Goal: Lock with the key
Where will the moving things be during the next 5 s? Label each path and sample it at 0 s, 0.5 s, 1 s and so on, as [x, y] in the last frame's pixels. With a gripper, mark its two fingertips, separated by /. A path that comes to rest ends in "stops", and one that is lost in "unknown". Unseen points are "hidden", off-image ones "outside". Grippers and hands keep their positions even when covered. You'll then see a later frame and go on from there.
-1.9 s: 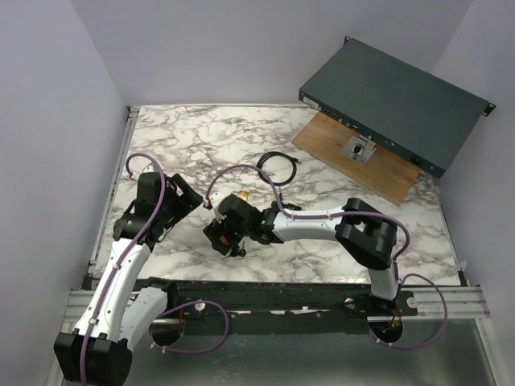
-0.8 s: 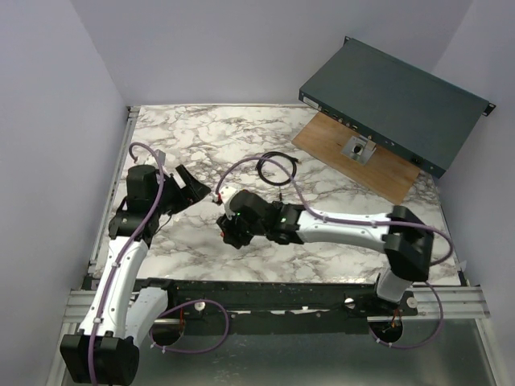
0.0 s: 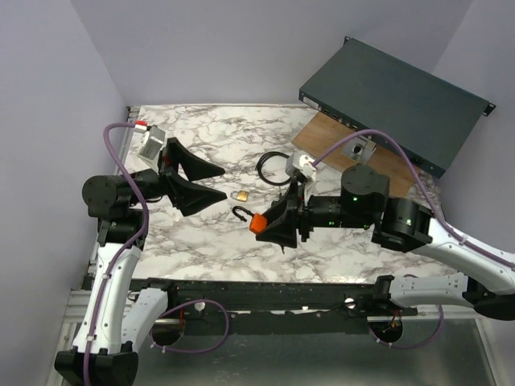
orange padlock: [256, 222] [256, 222] [256, 222] [254, 222] [254, 217] [254, 203] [250, 174] [244, 153] [241, 142] stops
black-headed keys on ring: [282, 241] [282, 241] [281, 240] [279, 240] [278, 236] [275, 221] [271, 182] [268, 161] [266, 150] hidden hidden
robot's left gripper: [225, 171]/[227, 192] [241, 198]/[237, 216] [243, 206]/[241, 217] [244, 207]/[243, 214] [244, 210]/[244, 211] [245, 195]/[245, 195] [235, 165]/[236, 165] [226, 138]/[226, 138] stops
robot's right gripper: [256, 233]/[260, 219] [258, 234]/[260, 219] [258, 234]/[260, 219] [255, 234]/[258, 219] [255, 231]/[258, 217] [247, 223]/[259, 197] [249, 177]/[268, 150] [259, 157]/[255, 127] [258, 160]/[250, 139] [252, 157]/[247, 142] [242, 152]/[241, 141]

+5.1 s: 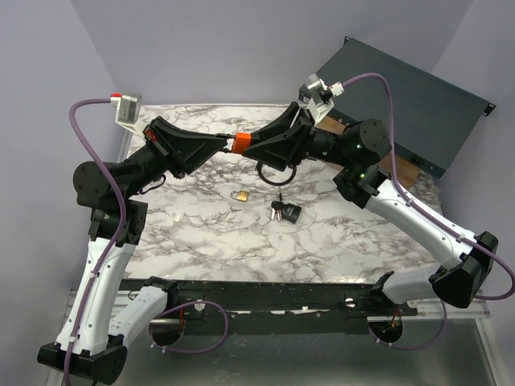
orange padlock: [241, 143] [241, 144] [252, 154] [250, 169] [257, 176] stops
black-headed keys on ring: hidden [270, 162] [283, 170] [281, 183] [287, 190] stops
robot's left gripper: [225, 137]/[225, 137] [225, 138]/[225, 138] [224, 154]/[228, 159] [231, 173]/[234, 181] [235, 174]/[238, 182] [235, 173]/[238, 180] [235, 172]/[238, 179] [237, 169]/[239, 177] [240, 176]/[240, 176] [244, 179]/[244, 180] [248, 177]/[248, 178]
robot's right gripper: [242, 151]/[241, 141] [242, 149]/[242, 143] [255, 160]/[255, 154] [254, 174]/[254, 170] [264, 180]/[264, 174] [264, 181]/[264, 176] stops

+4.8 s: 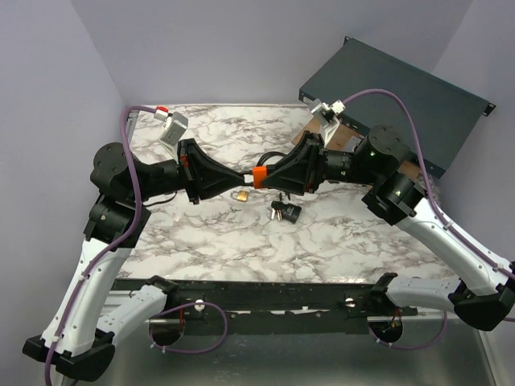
orange padlock: [257, 178] [259, 175] [263, 175] [260, 171] [258, 176] [254, 178] [252, 177] [249, 176] [243, 186] [246, 217] [253, 238]
black-headed keys on ring: [288, 189] [289, 187] [293, 186] hidden [282, 184] [279, 184] [275, 182] [272, 179] [277, 179] [276, 193] [275, 218]
robot's left gripper: [247, 178]/[247, 178] [250, 177]/[250, 177] [256, 177]/[256, 178] [253, 169]/[254, 170] [246, 177]/[246, 178] [240, 178]/[240, 178] [241, 181]/[241, 182] [237, 177]/[237, 177] [225, 181]/[225, 181] [238, 222]/[238, 222] [249, 237]/[249, 237]
robot's right gripper: [260, 182]/[260, 177] [260, 179]/[260, 174] [261, 179]/[261, 173] [260, 174]/[261, 168] [259, 199]/[262, 179] [270, 196]/[277, 175] [269, 186]/[274, 176] [273, 179]/[273, 178] [282, 173]/[283, 172] [275, 189]/[276, 188] [275, 216]/[276, 215]

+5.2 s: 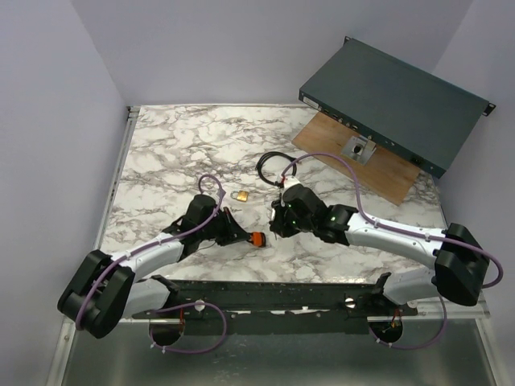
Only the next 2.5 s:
black-headed keys on ring: [275, 228] [269, 243] [265, 249] stops
robot's left gripper: [249, 237]/[250, 236] [228, 238]/[245, 231] [218, 214]/[242, 207] [213, 200]/[239, 196] [210, 163]/[239, 165] [202, 145]/[233, 152]
robot's right gripper: [273, 227]/[274, 226] [265, 241]/[266, 241] [259, 241]/[265, 239] [252, 237]/[271, 230] [238, 177]/[267, 168] [257, 137]/[286, 132]

